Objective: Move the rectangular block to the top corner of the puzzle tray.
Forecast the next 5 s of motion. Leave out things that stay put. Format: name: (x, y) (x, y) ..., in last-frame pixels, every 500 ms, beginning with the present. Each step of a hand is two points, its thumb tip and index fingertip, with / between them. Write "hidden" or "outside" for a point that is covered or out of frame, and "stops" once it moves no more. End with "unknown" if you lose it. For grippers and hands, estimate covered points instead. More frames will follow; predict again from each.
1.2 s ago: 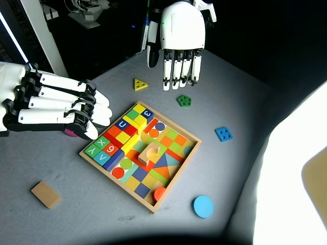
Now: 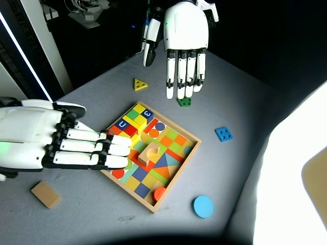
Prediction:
wooden arch block: (149, 154) (149, 154) (149, 154) (149, 154) (149, 154) (149, 154) (149, 154) hidden (147, 177) (148, 181) (149, 185)
left robot hand: (85, 110)/(106, 138) (103, 115)/(122, 137) (118, 116)/(140, 137) (127, 114)/(154, 139) (127, 115)/(156, 142) (126, 117)/(154, 143) (124, 121)/(149, 146) (122, 128)/(145, 153) (122, 139)/(143, 165) (122, 149)/(142, 177) (122, 155)/(141, 185)
right robot hand: (146, 66)/(170, 98) (154, 65)/(180, 97) (158, 65)/(185, 97) (156, 65)/(183, 97) (156, 64)/(182, 96) (159, 63)/(185, 96) (157, 64)/(182, 96) (157, 67)/(181, 99) (160, 68)/(183, 100) (157, 67)/(180, 99) (154, 67)/(177, 99)

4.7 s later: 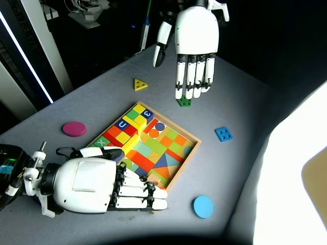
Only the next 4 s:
wooden arch block: (149, 184) (150, 186) (151, 188) (152, 189) (153, 190) (154, 191) stops
left robot hand: (123, 152)/(142, 181) (121, 157)/(139, 188) (119, 162)/(137, 195) (118, 165)/(136, 199) (122, 158)/(141, 189) (125, 151)/(147, 180) (126, 152)/(147, 179) (124, 153)/(145, 183) (108, 144)/(130, 180)
right robot hand: (155, 66)/(178, 99) (153, 67)/(175, 99) (150, 67)/(172, 100) (148, 67)/(170, 101) stops

